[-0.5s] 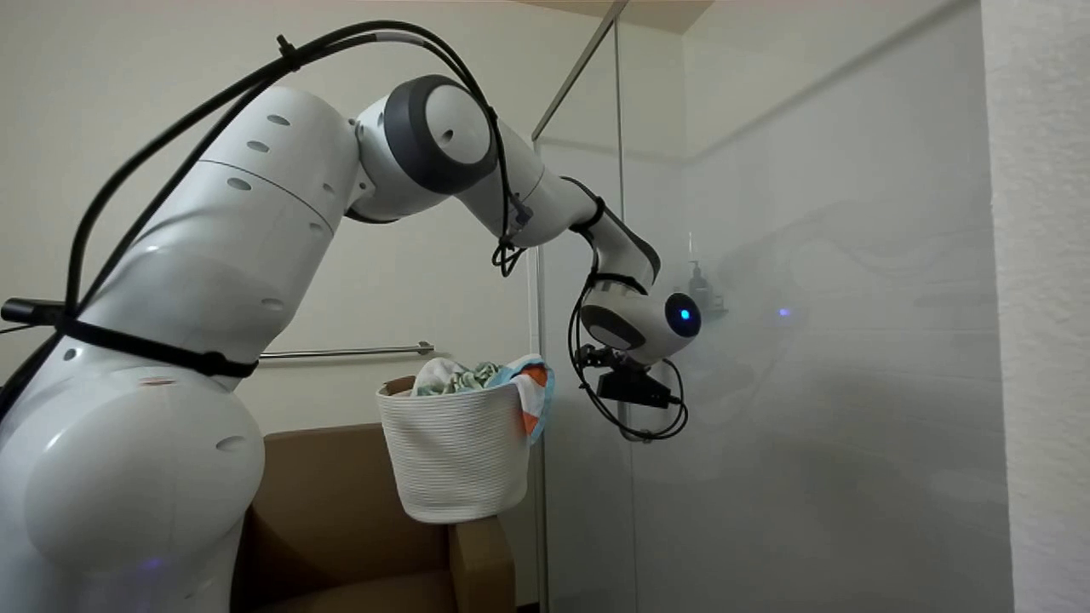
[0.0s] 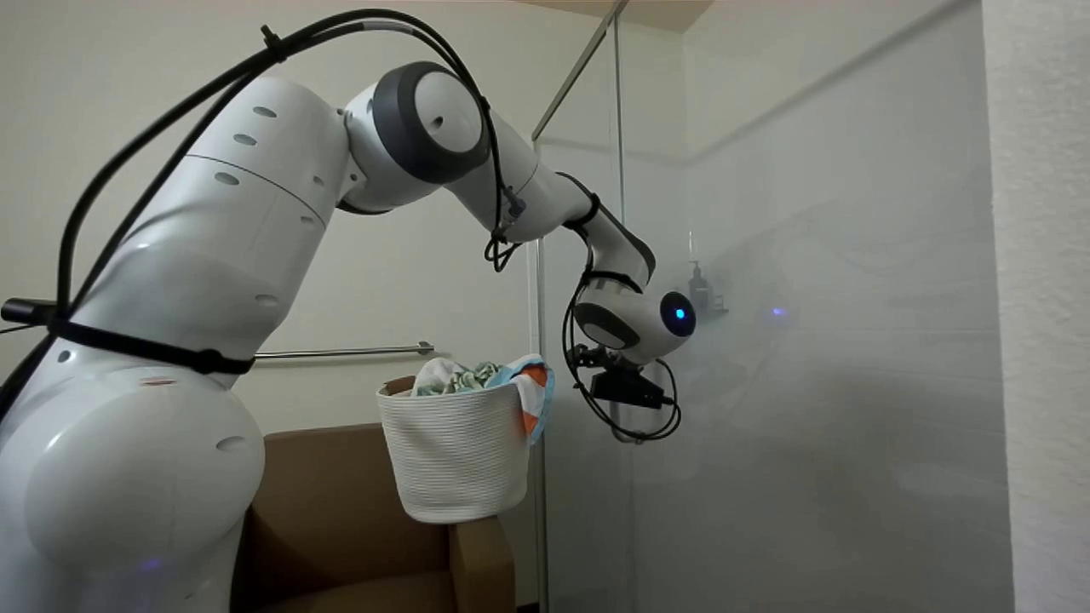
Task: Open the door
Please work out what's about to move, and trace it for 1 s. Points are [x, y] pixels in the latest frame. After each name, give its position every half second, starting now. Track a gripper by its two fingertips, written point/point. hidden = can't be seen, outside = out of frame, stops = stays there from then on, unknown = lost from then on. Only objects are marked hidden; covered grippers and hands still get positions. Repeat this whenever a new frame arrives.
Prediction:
glass shower door: [795, 324] [777, 324] [760, 324]
gripper: [609, 374]/[573, 367] [576, 378]/[538, 370] [546, 382]/[507, 373]

